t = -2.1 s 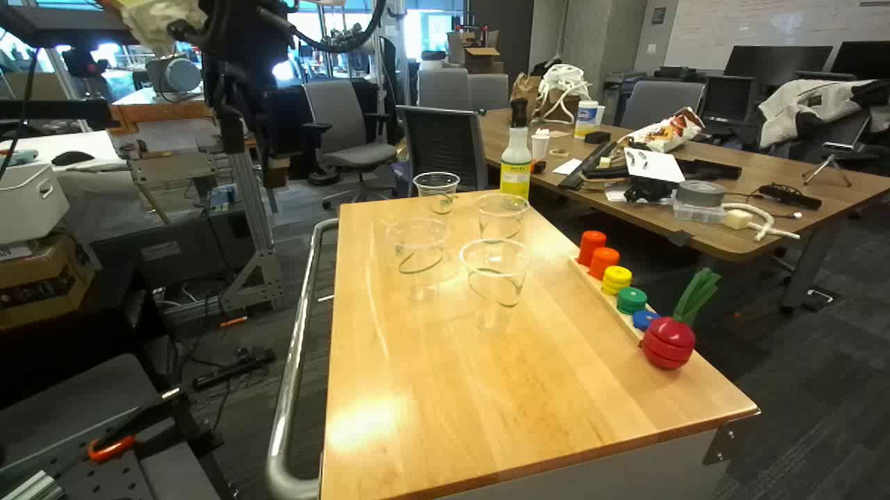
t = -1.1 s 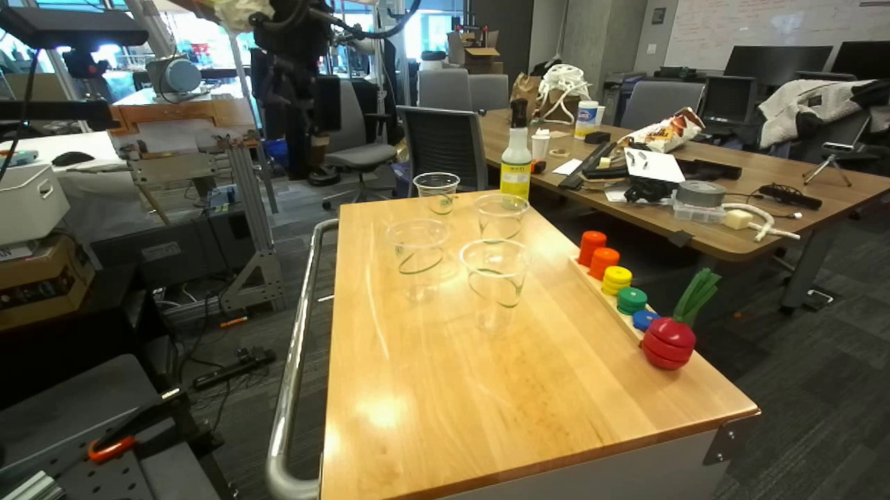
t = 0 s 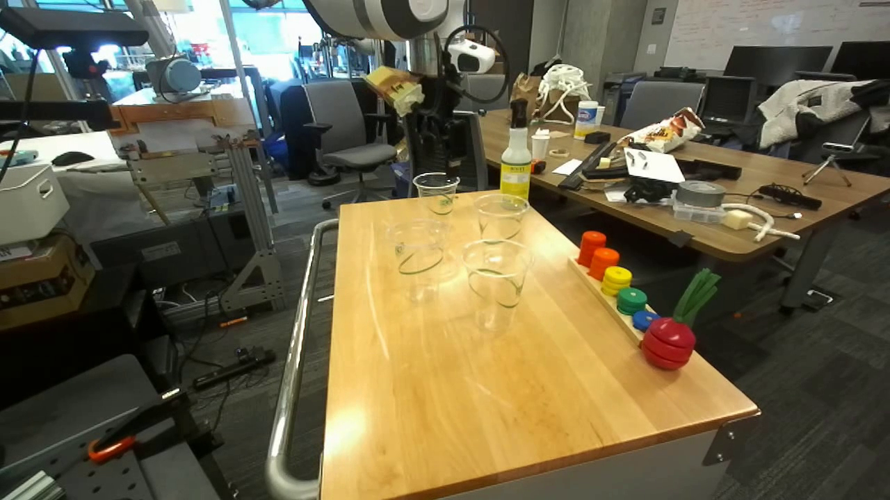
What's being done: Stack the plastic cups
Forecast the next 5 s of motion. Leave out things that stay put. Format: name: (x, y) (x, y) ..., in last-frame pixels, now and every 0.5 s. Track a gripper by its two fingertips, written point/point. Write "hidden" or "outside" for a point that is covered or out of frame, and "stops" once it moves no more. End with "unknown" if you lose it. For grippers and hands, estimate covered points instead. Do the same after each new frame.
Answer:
clear plastic cup: (438, 201) (438, 201) (436, 201) (438, 197) (455, 166) (483, 115) (493, 119) (494, 150) (496, 177) (501, 211) (502, 226)
gripper: (451, 177)/(430, 159) (449, 191)/(429, 174) (444, 202)/(433, 193) (445, 197)/(444, 196) (452, 172)/(450, 171) (492, 96)/(490, 95) (515, 102)/(513, 101) (506, 160)/(505, 158) (511, 178)/(509, 176) (512, 195)/(506, 188) (521, 200)/(498, 178)

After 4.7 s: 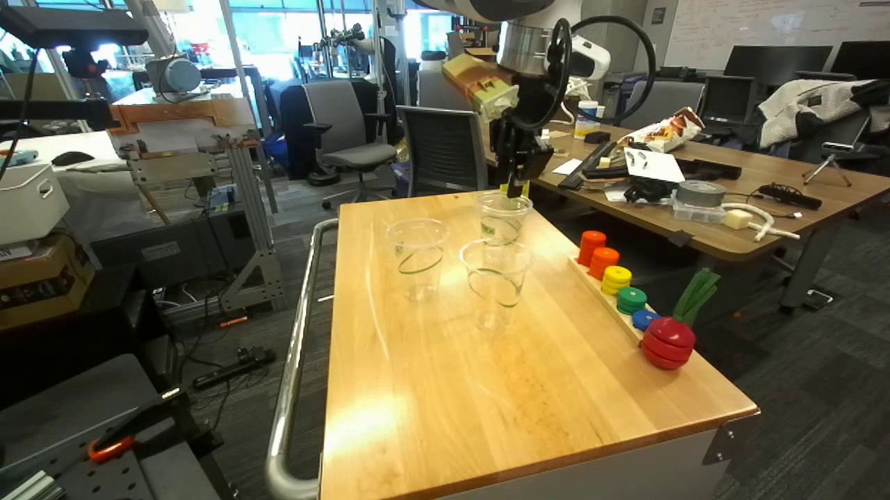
clear plastic cup: (503, 225) (501, 226) (501, 226) (501, 226) (502, 226) (494, 181) (485, 137) (440, 152) (405, 181) (402, 212) (415, 235)
clear plastic cup: (502, 229) (501, 230) (501, 231) (501, 231) (502, 231) (494, 186) (485, 142) (440, 157) (406, 186) (403, 217) (416, 240)
gripper: (514, 197)/(502, 185) (524, 203)/(496, 178) (522, 224)/(494, 197) (528, 232)/(512, 217) (518, 222)/(516, 220) (518, 193)/(516, 191) (507, 125)/(505, 123) (448, 143)/(446, 141) (417, 176)/(415, 174) (416, 213)/(414, 210) (431, 225)/(429, 223)

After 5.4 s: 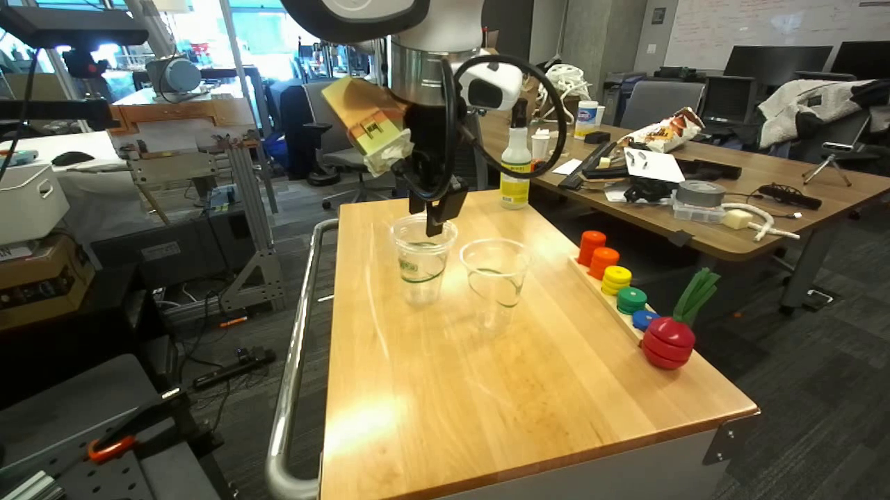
clear plastic cup: (423, 256) (417, 257) (417, 257) (422, 246) (437, 215) (452, 183) (469, 169) (489, 170) (499, 181) (491, 215) (496, 246)
clear plastic cup: (423, 260) (418, 261) (418, 261) (422, 251) (438, 219) (453, 187) (470, 173) (489, 175) (499, 186) (491, 221) (496, 252)
clear plastic cup: (421, 262) (419, 264) (419, 264) (424, 254) (438, 223) (453, 192) (470, 179) (489, 181) (499, 192) (491, 227) (496, 257)
gripper: (433, 233)/(417, 213) (443, 250)/(411, 213) (439, 271)/(408, 238) (432, 259)/(420, 247) (435, 245)/(432, 242) (449, 195)/(446, 192) (496, 145)/(494, 142) (519, 137)/(516, 134) (513, 169)/(511, 166) (501, 210)/(499, 206) (513, 235)/(511, 230)

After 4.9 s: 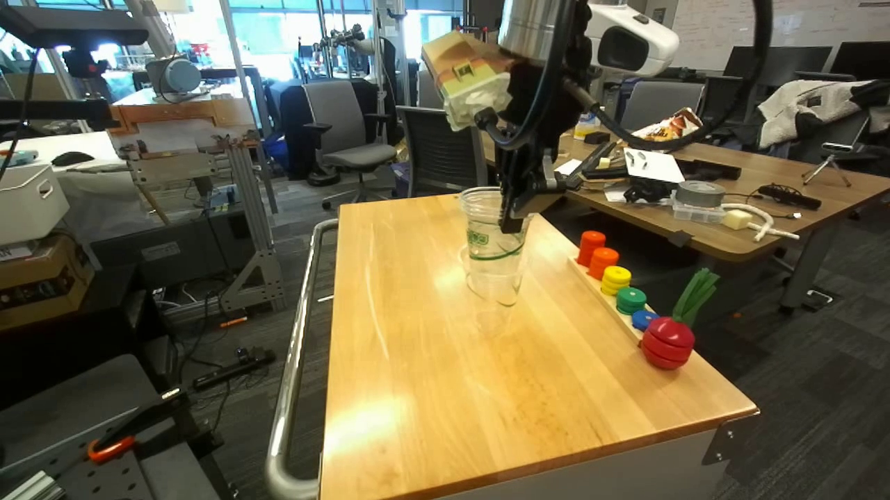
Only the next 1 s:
clear plastic cup: (495, 237) (497, 271) (501, 283)
clear plastic cup: (495, 243) (497, 275) (501, 287)
clear plastic cup: (495, 249) (497, 280) (500, 291)
gripper: (509, 231)/(507, 227) (522, 244)/(510, 223) (533, 249)/(505, 204)

